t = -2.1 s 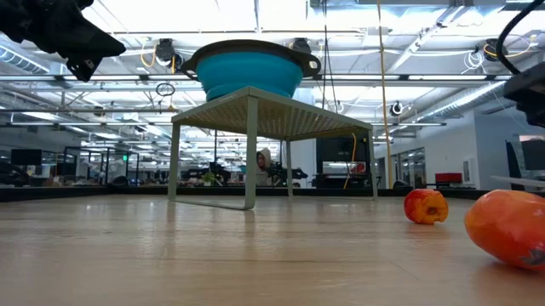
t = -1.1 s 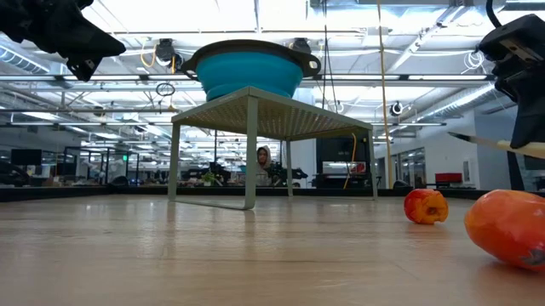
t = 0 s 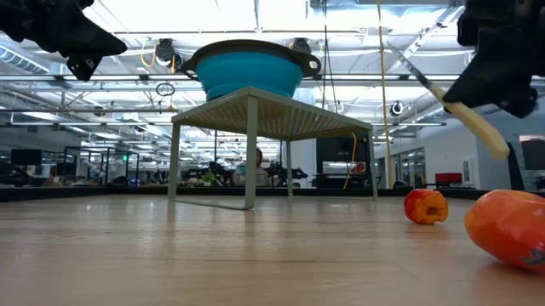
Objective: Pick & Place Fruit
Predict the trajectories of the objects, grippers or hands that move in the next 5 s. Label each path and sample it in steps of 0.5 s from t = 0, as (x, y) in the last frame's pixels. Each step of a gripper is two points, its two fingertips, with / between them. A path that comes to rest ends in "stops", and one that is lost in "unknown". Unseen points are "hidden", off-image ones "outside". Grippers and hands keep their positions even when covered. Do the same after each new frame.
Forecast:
knife with cream handle: (448, 101) hidden hidden hidden hidden (403, 34) (398, 56) (375, 73) (350, 84) (334, 92) (329, 105)
robot's left gripper: (126, 48)/(125, 46) (126, 48)/(125, 46) (127, 43)/(126, 41) (128, 44)/(127, 42) (131, 46)/(130, 44) (136, 60)/(135, 58) (143, 61)/(143, 60) (147, 54)/(147, 53) stops
robot's right gripper: (444, 101)/(445, 106) (437, 88)/(437, 94) (421, 9)/(420, 19) outside outside (404, 19)/(404, 27) (392, 59)/(394, 64) (369, 71)/(372, 74) (347, 83)/(350, 85) (331, 94)/(334, 96) (328, 106)/(331, 107)

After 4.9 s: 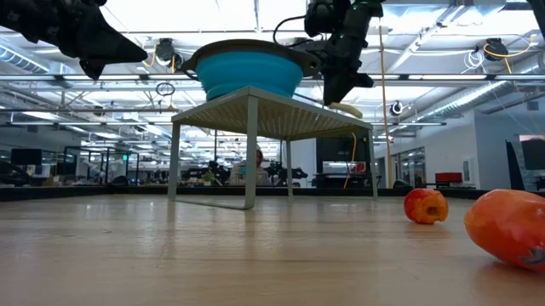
knife with cream handle: (329, 105) (329, 108) (329, 114) stops
robot's right gripper: (329, 104)/(331, 106) (325, 106)/(328, 108) (319, 119)/(322, 120) (316, 118)/(319, 120) (319, 125)/(323, 127) (317, 120)/(321, 122) (315, 98)/(319, 101) (337, 51)/(338, 52) (368, 27)/(368, 27) outside outside

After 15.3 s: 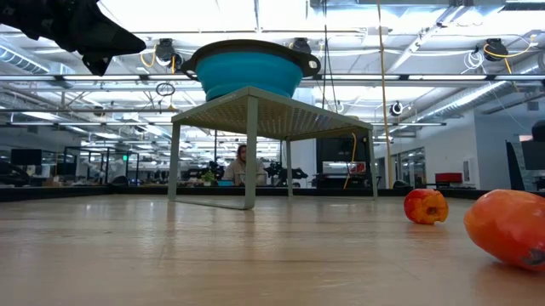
robot's right gripper: outside outside outside outside outside outside outside outside outside outside (495, 3)/(462, 31)

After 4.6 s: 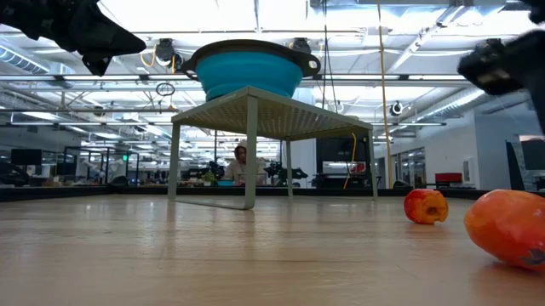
robot's right gripper: outside outside outside outside outside outside outside (262, 32)/(265, 34) (263, 64)/(265, 65) (266, 68)/(268, 70) (266, 68)/(268, 71)

